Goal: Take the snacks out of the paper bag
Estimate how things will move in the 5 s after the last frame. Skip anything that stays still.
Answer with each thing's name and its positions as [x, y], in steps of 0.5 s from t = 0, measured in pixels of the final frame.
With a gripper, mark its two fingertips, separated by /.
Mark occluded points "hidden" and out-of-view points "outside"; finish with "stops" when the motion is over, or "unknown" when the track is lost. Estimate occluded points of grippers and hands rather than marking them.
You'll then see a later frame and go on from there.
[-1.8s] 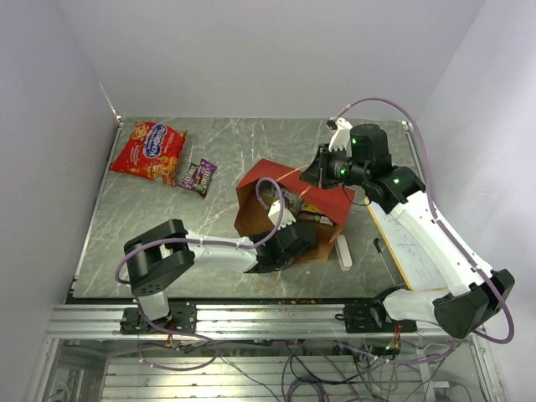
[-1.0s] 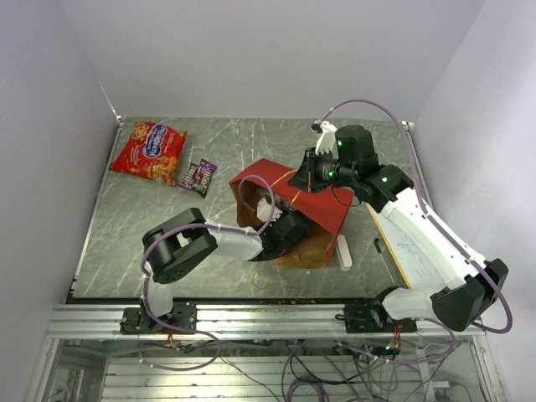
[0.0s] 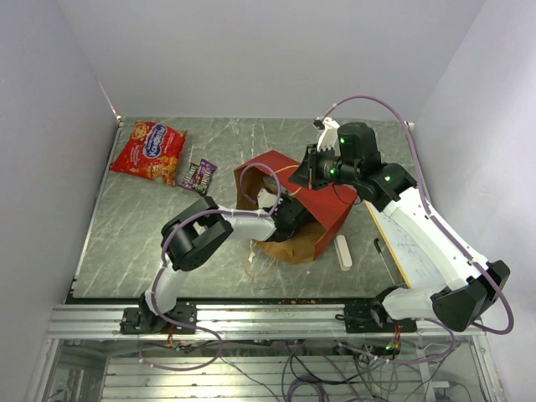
brown candy packet: hidden hidden [312, 209] [297, 218] [271, 222] [244, 214] [207, 194] [190, 181] [189, 173] stops
small silver-blue snack packet: hidden hidden [294, 187] [292, 192] [293, 195] stops
silver snack packet: [271, 181] hidden [279, 179] [281, 183] [281, 184] [280, 182] [280, 179] [281, 190] stops
robot's left gripper: [299, 218]/[305, 209] [302, 206]/[303, 205] [303, 197]/[303, 197] [293, 208]/[293, 208] [269, 213]/[269, 213] [236, 196]/[236, 196] [197, 176]/[197, 176] [183, 164]/[183, 164] [187, 152]/[187, 152] [193, 151]/[193, 151] [200, 163]/[201, 163]
robot's right gripper: [289, 178]/[290, 178] [290, 173]/[290, 173] [294, 178]/[294, 178] [297, 179]/[297, 179] [296, 179]/[296, 179] [302, 175]/[302, 175] [309, 176]/[309, 175] [304, 187]/[304, 187] [306, 186]/[307, 186] stops

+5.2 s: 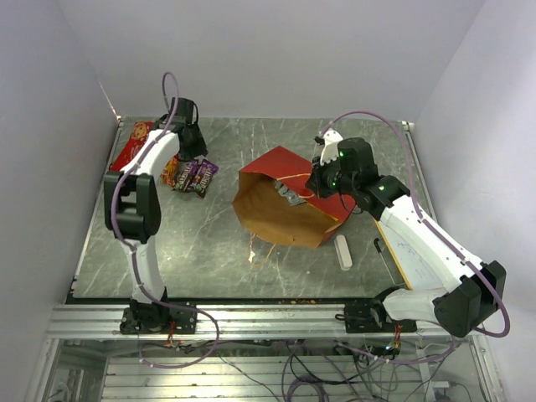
silver snack packet: [281, 186] [281, 187] [281, 188] [283, 185] [287, 182] [290, 179] hidden hidden hidden hidden [279, 177]
robot's left gripper: [195, 160]/[206, 156] [220, 208]/[233, 202] [252, 232]/[266, 232] [287, 222]/[298, 226] [292, 208]/[304, 212] [286, 196]/[303, 200] [291, 189]/[308, 190] [296, 192]/[297, 192] [295, 198]/[295, 198] [287, 192]/[310, 199] [295, 198]/[301, 200]
robot's right gripper: [307, 184]/[307, 184] [305, 186]/[305, 185] [301, 186]/[301, 185] [299, 180]/[299, 180] [297, 168]/[297, 168] stops

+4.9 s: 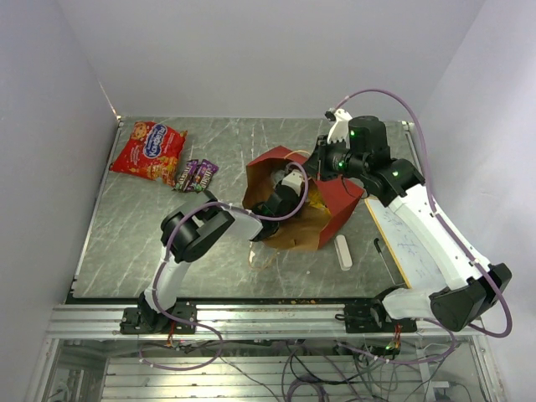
small silver-blue snack packet: hidden [301, 199] [278, 214] hidden hidden hidden hidden [155, 201] stops
yellow candy packet: [315, 199] [309, 199] [295, 191] [291, 190] [289, 190] [287, 190] [288, 191] [288, 190] [289, 190] [290, 191] [296, 192]
robot's left gripper: [294, 198]/[302, 201] [298, 205]/[301, 206] [281, 223]/[285, 224] [226, 203]/[230, 203] [166, 192]/[171, 191] [152, 206]/[158, 203] [148, 193]/[168, 182] [203, 208]/[224, 199] [224, 224]/[242, 221] [263, 233]/[279, 242] [279, 223]/[286, 229]

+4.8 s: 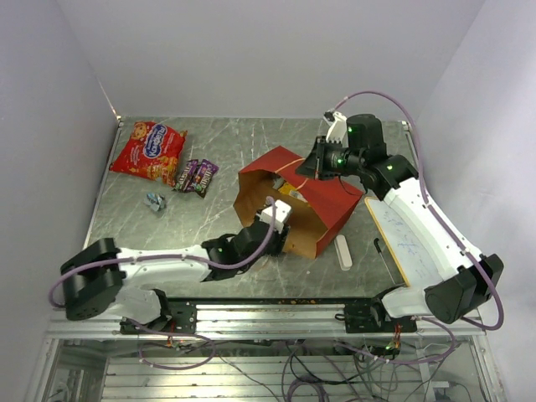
red paper bag: [296, 201] [298, 199] [301, 194] [302, 187] [303, 182] [304, 181] [305, 180] [306, 179] [308, 180] stops
silver snack packet: [280, 182] [281, 179] hidden hidden hidden hidden hidden hidden hidden hidden [290, 179]
yellow candy packet: [291, 191] [304, 194] [315, 200] [314, 194] [309, 187] [310, 187] [311, 186] [311, 186] [312, 186] [316, 191] [317, 192]
robot's left gripper: [275, 226]/[287, 234] [273, 202]/[284, 208] [280, 181]/[295, 191] [276, 164]/[291, 172] [285, 169]/[286, 169] [287, 170]/[288, 171] [285, 159]/[303, 167] [290, 162]/[301, 165] [302, 168]/[302, 168] [302, 179]/[302, 179] [293, 192]/[293, 192]
robot's right gripper: [296, 171]/[297, 171] [292, 157]/[293, 157] [292, 158]/[293, 158] [293, 160]/[293, 160] [293, 157]/[293, 157] [292, 153]/[292, 153] [293, 156]/[293, 156] [294, 156]/[294, 156] [294, 155]/[295, 155] [297, 160]/[297, 160] [302, 152]/[302, 152]

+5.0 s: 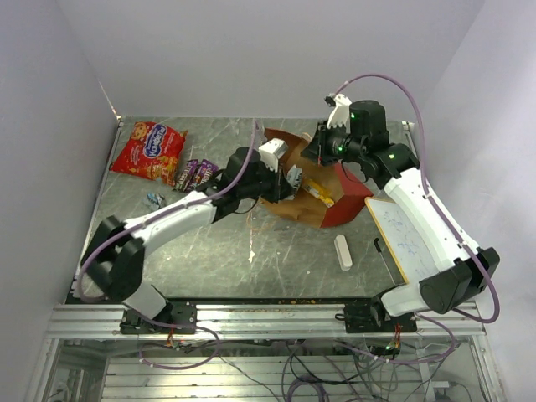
red paper bag: [312, 181] [312, 175] [312, 176] [310, 178] [304, 190] [298, 202] [299, 203] [305, 207] stops
silver snack packet: [293, 180] [236, 159] [150, 196] [139, 210] hidden hidden [137, 209] stops
yellow candy packet: [317, 192] [314, 189] [314, 189] [314, 189] hidden hidden [295, 189] [299, 196] [303, 198] [310, 201] hidden
robot's left gripper: [294, 192]/[294, 192] [234, 166]/[234, 166] [152, 189]/[152, 189] [143, 208]/[145, 207] [146, 201]/[163, 189] [180, 213]/[198, 203] [213, 228]/[230, 223] [273, 237]/[283, 247] [289, 232]/[291, 236] [293, 208]/[295, 217] [305, 192]/[307, 207]
robot's right gripper: [302, 153]/[302, 153] [294, 149]/[294, 149] [289, 153]/[290, 153] [289, 157]/[289, 157] [282, 163]/[282, 163] [256, 212]/[256, 212] [288, 176]/[288, 176] [309, 187]/[309, 187] [308, 178]/[308, 178] [305, 168]/[305, 168] [302, 169]/[302, 169]

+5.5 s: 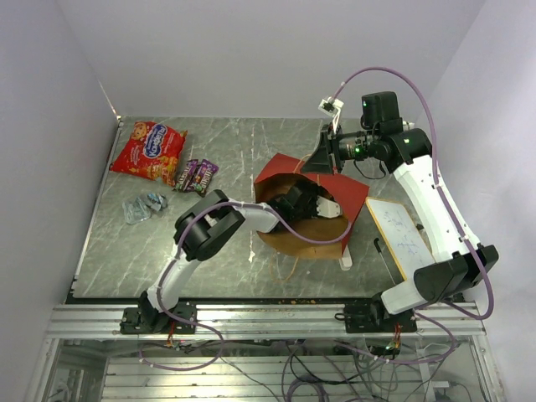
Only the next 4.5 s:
yellow candy packet: hidden [300, 188] [318, 203] [289, 223] [226, 169] [202, 175] [208, 178] [209, 181] [214, 183] [214, 183]
robot's left gripper: [312, 188]/[313, 204] [313, 190]/[313, 190] [310, 210]/[310, 210] [286, 229]/[286, 229] [232, 154]/[232, 154] [204, 166]/[204, 166] [215, 165]/[215, 165] [211, 174]/[216, 175] [206, 166]/[223, 166] [222, 216]/[242, 213]
robot's right gripper: [301, 170]/[301, 169] [301, 169]/[301, 169] [301, 162]/[302, 162] [302, 164]/[302, 164] [299, 157]/[299, 157] [297, 167]/[297, 167] stops

